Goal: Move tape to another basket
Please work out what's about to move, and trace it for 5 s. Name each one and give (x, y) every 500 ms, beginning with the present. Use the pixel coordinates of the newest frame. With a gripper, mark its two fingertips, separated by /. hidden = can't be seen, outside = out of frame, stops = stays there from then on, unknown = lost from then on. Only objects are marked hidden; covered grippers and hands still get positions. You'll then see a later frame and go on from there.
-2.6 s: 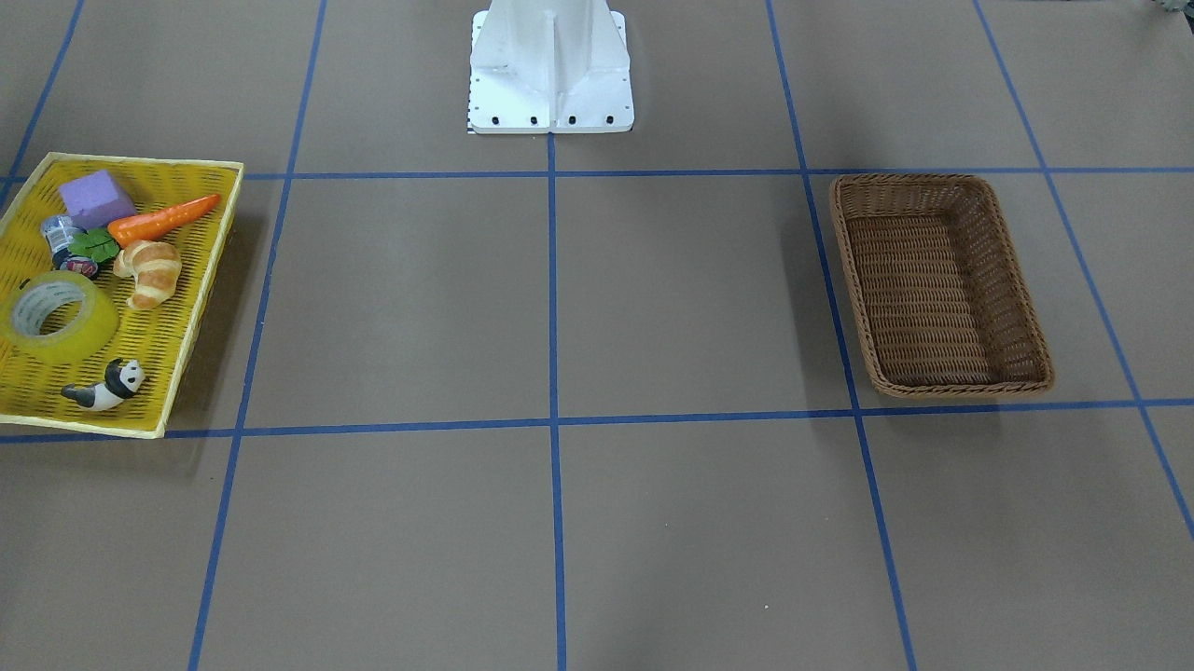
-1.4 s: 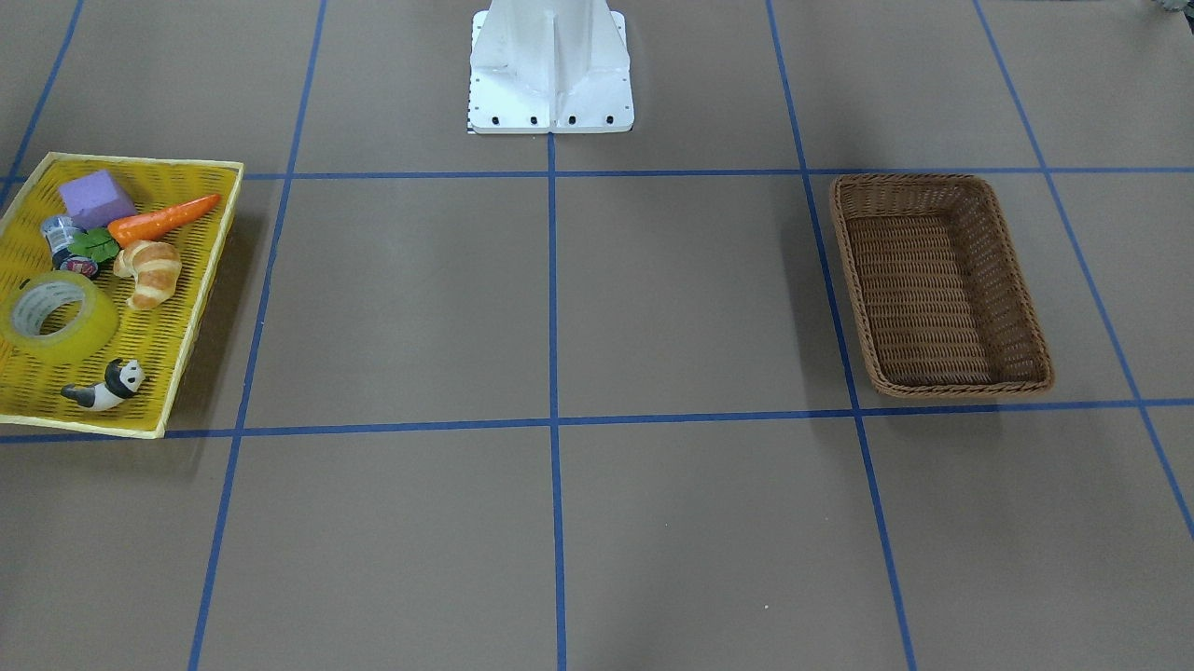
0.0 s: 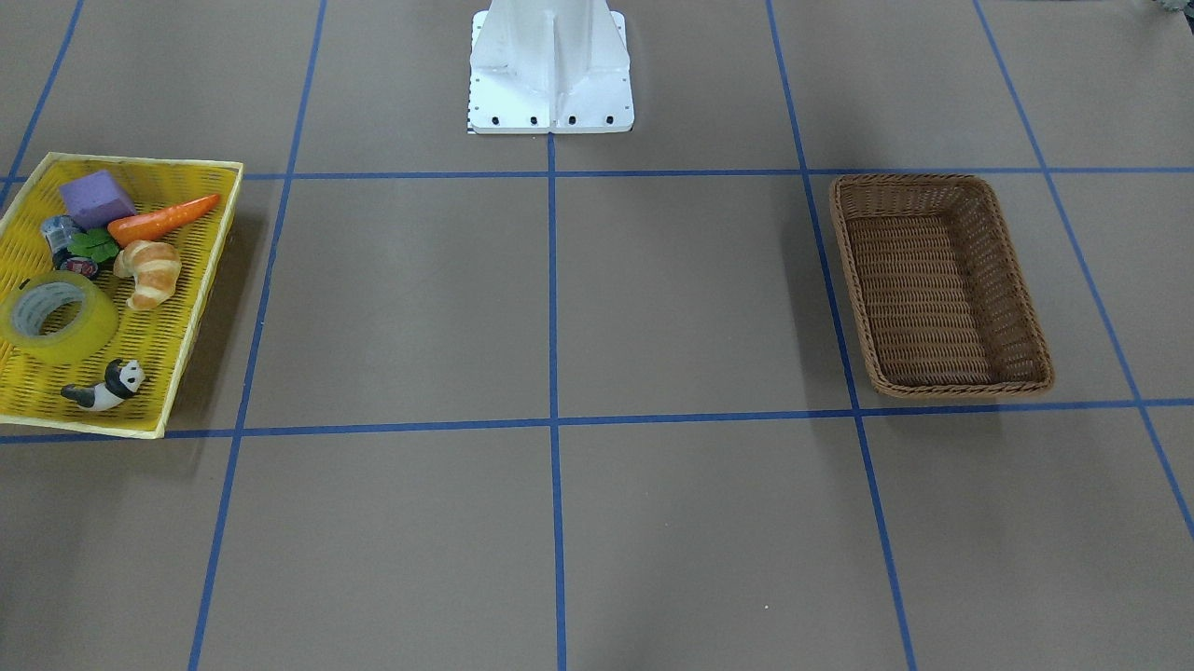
yellow tape roll: (62, 317) (62, 317) (62, 317) (62, 317) (62, 317) (62, 309) (63, 299) (97, 300) (175, 317) (328, 237) (482, 157)
robot's left gripper: outside outside outside outside outside outside outside outside outside outside/(1144, 291) (988, 311)/(955, 309)
robot's right gripper: outside (20, 335)/outside (45, 325)/outside (63, 315)/(0, 357) (65, 314)/(7, 354) (49, 332)/(32, 345) (34, 324)/(20, 336) (48, 326)/(32, 339) (149, 341)/(132, 353) (361, 297)/(347, 308) (517, 207)/(507, 219)

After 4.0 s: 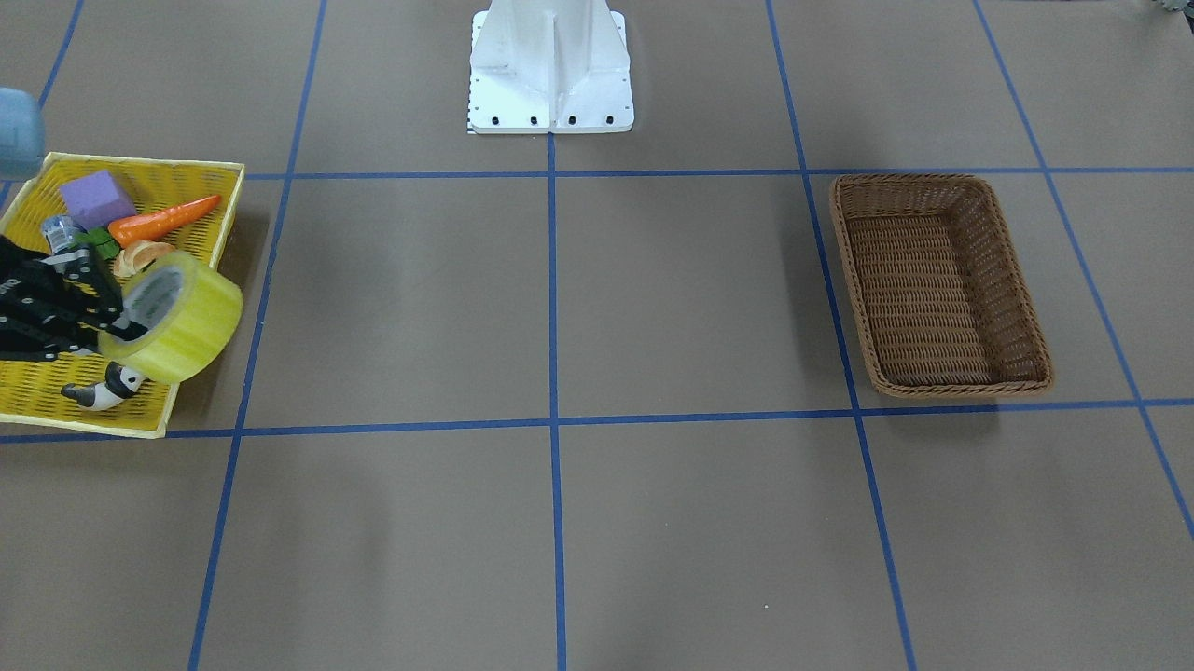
yellow tape roll: (175, 317) (328, 237) (482, 157) (573, 99) (581, 70) (589, 44) (594, 39) (601, 36) (640, 70) (699, 128) (757, 187)
robot's left gripper: outside outside/(1144, 291) (988, 311)/(955, 309) (826, 231)/(810, 210) (705, 128)/(717, 65) (632, 58)/outside (614, 41)/outside (603, 25)/outside (610, 9)/outside (635, 39)/(640, 24) (725, 165)/(721, 154)
robot's right gripper: (149, 341)/(132, 353) (361, 297)/(347, 308) (517, 207)/(507, 219) (566, 109)/(557, 123) (575, 75)/(567, 90) (579, 67)/(571, 81) (587, 60)/(579, 74) (589, 58)/(581, 72) (592, 27)/(566, 75) (532, 79)/(500, 134) (381, 250)/(334, 293)

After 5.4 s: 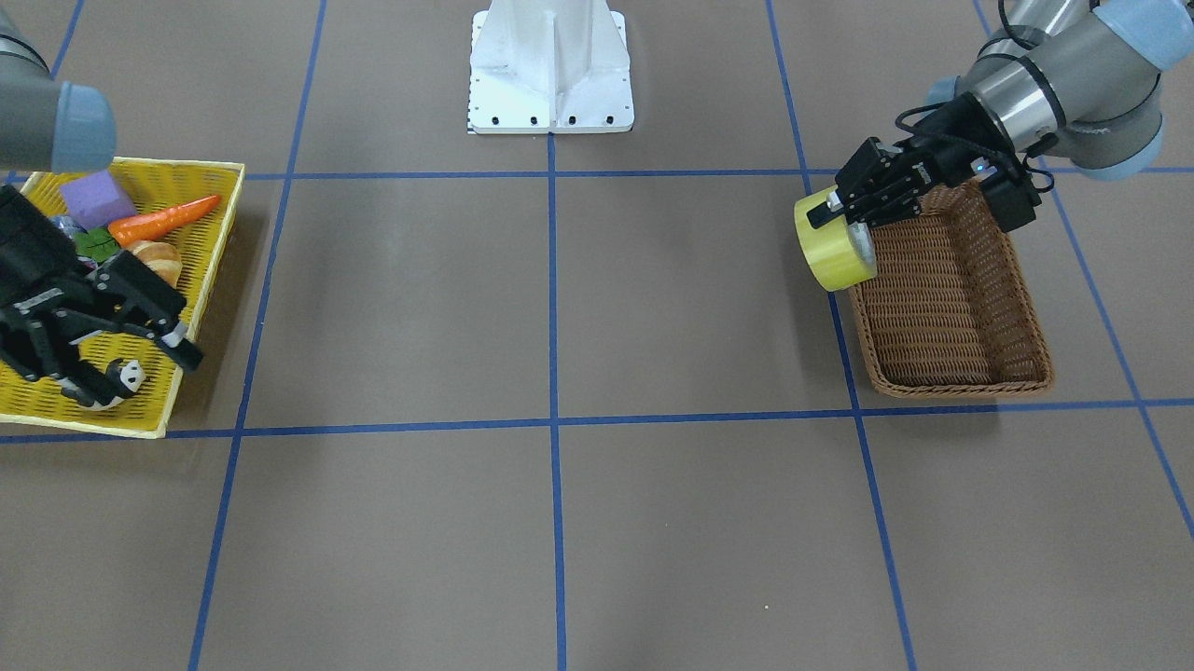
yellow tape roll: (834, 239) (887, 266) (921, 287) (937, 307) (945, 326) (943, 333) stops
robot's left gripper: (816, 230)/(809, 222) (867, 259)/(857, 253) (897, 278)/(885, 273) (924, 297)/(911, 292) (948, 316)/(933, 312) (993, 321)/(932, 310) (1126, 324)/(1056, 311) outside outside outside outside
robot's right gripper: (200, 367)/(123, 398) (47, 394)/outside outside outside outside outside outside outside outside outside outside

